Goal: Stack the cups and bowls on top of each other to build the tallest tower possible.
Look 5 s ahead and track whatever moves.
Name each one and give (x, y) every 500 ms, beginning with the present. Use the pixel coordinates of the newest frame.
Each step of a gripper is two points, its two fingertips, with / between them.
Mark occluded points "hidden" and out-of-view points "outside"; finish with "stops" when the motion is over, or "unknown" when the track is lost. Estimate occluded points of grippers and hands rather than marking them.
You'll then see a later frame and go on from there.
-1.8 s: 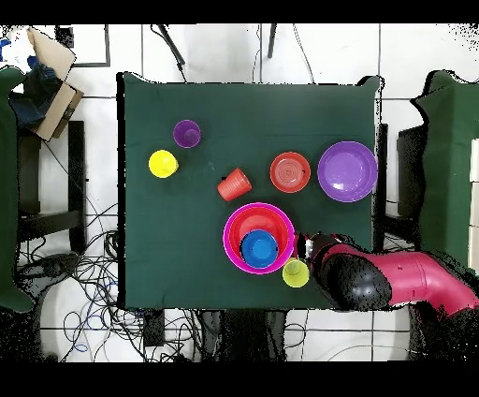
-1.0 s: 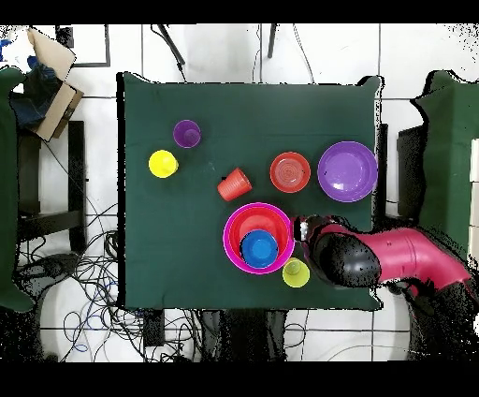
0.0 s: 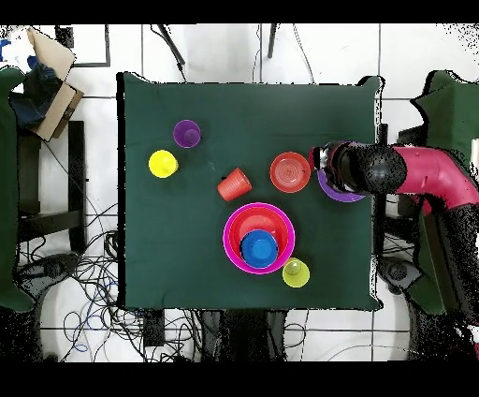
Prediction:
purple bowl: (348, 172) (348, 172) (348, 172) (348, 172) (348, 172) (348, 172) (348, 172) (348, 172) (346, 172) (342, 174) (337, 174)
gripper: (317, 151)/(332, 150) (308, 143)/(322, 142) (297, 144)/(310, 143) (294, 148)/(307, 146) (304, 146)/(318, 144) (320, 153)/(335, 151) (315, 162)/(329, 159) (315, 171)/(329, 169) (320, 180)/(334, 178) (311, 181)/(323, 179) (308, 175)/(320, 173)

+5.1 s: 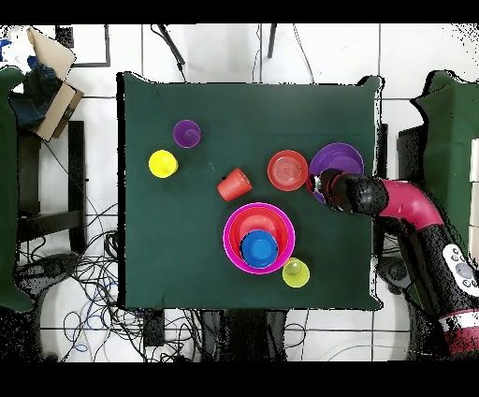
purple bowl: (337, 173) (338, 172) (345, 173) (346, 172) (347, 172) (352, 172) (358, 173) (358, 173) (357, 173) stops
gripper: (308, 175)/(320, 172) (308, 174)/(320, 172) (308, 177)/(321, 174) (306, 185)/(319, 180) (303, 184)/(316, 179) (306, 181)/(319, 177) (319, 176)/(333, 172) (328, 174)/(342, 170) (329, 170)/(343, 167) (322, 170)/(335, 167) (319, 170)/(332, 168)

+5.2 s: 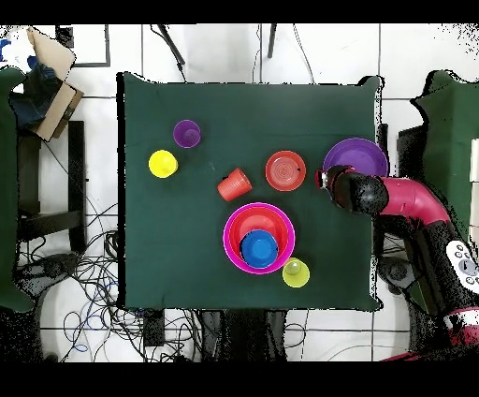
purple bowl: (356, 169) (358, 166) (364, 166) (370, 161) (371, 164) (360, 169) (338, 171) (310, 187) (300, 208) (305, 221) (294, 236)
gripper: (320, 170)/(333, 168) (324, 166)/(332, 165) (334, 165)/(336, 165) (348, 161)/(348, 161) (348, 165)/(348, 165) (341, 174)/(341, 174) (313, 177)/(313, 177) (279, 195)/(279, 195) (270, 209)/(270, 209) (279, 219)/(279, 219) (265, 235)/(265, 235)

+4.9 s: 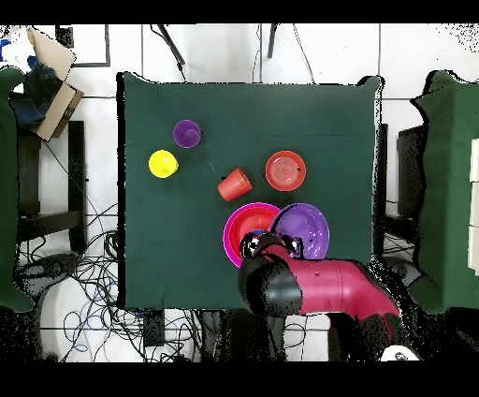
purple bowl: (299, 234) (273, 243) (262, 248) (266, 249) (275, 243) (279, 238) (281, 233) (280, 223) (273, 222) (280, 222) (292, 225)
gripper: (267, 234)/(267, 234) (240, 244)/(240, 244) (231, 246)/(231, 246) (240, 246)/(240, 246) (248, 237)/(248, 237) (252, 228)/(252, 228) (254, 223)/(254, 223) (255, 215)/(255, 215) (247, 211)/(247, 211) (255, 213)/(255, 213) (267, 214)/(267, 214)

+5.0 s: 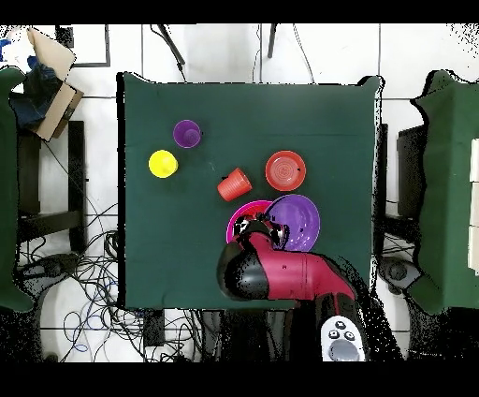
purple bowl: (292, 225) (285, 227) (277, 228) (281, 232) (286, 237) (283, 238) (279, 239) stops
gripper: (266, 214)/(266, 214) (258, 215)/(258, 215) (239, 215)/(239, 215) (252, 220)/(252, 220) (263, 227)/(263, 227) (256, 229)/(256, 229) (252, 230)/(252, 230) (247, 229)/(255, 231) (245, 228)/(260, 232) (248, 224)/(263, 228) (241, 225)/(256, 228)

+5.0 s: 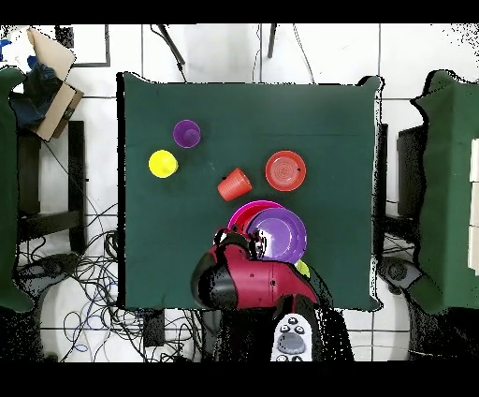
purple bowl: (276, 237) (276, 237) (266, 244) (262, 247) (264, 248) (267, 247) stops
gripper: (241, 225)/(256, 228) (237, 226)/(252, 230) (235, 231)/(249, 234) (235, 233)/(248, 236) (233, 233)/(246, 236) (231, 235)/(245, 238) (230, 234)/(245, 238) (247, 225)/(263, 231) (289, 187)/(305, 195) (300, 143)/(316, 151) (291, 131)/(307, 137)

